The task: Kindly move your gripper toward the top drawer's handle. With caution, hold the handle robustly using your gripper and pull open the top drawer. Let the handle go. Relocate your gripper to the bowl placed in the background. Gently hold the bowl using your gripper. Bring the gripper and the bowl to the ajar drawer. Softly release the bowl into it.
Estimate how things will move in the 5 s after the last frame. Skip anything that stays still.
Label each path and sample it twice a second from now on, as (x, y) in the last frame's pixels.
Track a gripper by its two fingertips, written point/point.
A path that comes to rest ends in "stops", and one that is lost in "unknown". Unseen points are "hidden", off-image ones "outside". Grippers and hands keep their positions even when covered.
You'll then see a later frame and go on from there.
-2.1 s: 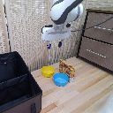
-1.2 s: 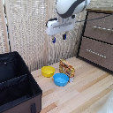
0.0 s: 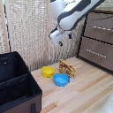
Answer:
gripper: (70, 39)/(62, 44) (73, 39)/(65, 46) (74, 38)/(67, 47) (76, 37)/(71, 47) (75, 34)/(70, 44) (78, 29)/(73, 39) (87, 26)/(81, 36) (96, 24)/(91, 34) (106, 24)/(102, 34) (107, 27)/(103, 36) (108, 27)/(105, 34)

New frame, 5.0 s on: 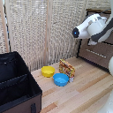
brown fabric top drawer: (100, 27) (100, 27) (98, 29) (95, 31) (94, 33) stops
gripper: (108, 27)/(105, 34) (107, 28)/(107, 29) (101, 30)/(101, 32) (93, 33)/(93, 35) (89, 35)/(88, 38) (84, 34)/(83, 41) (83, 29)/(80, 39) (79, 30)/(76, 40) (73, 35)/(68, 46) (64, 39)/(59, 48) (61, 41)/(55, 50)

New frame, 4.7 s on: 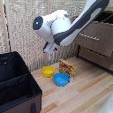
gripper: (62, 40)/(57, 49) (60, 42)/(54, 50) (59, 45)/(52, 52) (59, 50)/(51, 55) (56, 50)/(48, 55) (54, 53)/(46, 57) (53, 56)/(45, 60) (58, 57)/(50, 61) (58, 63)/(50, 67) (59, 69)/(52, 73) (58, 69)/(52, 73)

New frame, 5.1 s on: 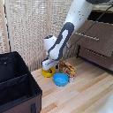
yellow bowl: (48, 72) (49, 72) (47, 70) (44, 67) (42, 60) (42, 49) (42, 36) (44, 22) (49, 11) hidden hidden
gripper: (58, 69)/(52, 73) (56, 71)/(54, 72) (54, 69)/(53, 70) (51, 65)/(50, 65) (49, 59)/(49, 59) (49, 48)/(49, 48) (50, 36)/(50, 36) (52, 21)/(52, 21) (59, 7)/(58, 7) outside outside

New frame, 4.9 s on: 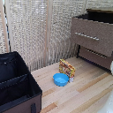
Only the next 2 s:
yellow bowl: hidden hidden (102, 4) (101, 12) (100, 24)
gripper: outside outside outside (110, 12)/(109, 12) (110, 17)/(108, 18)

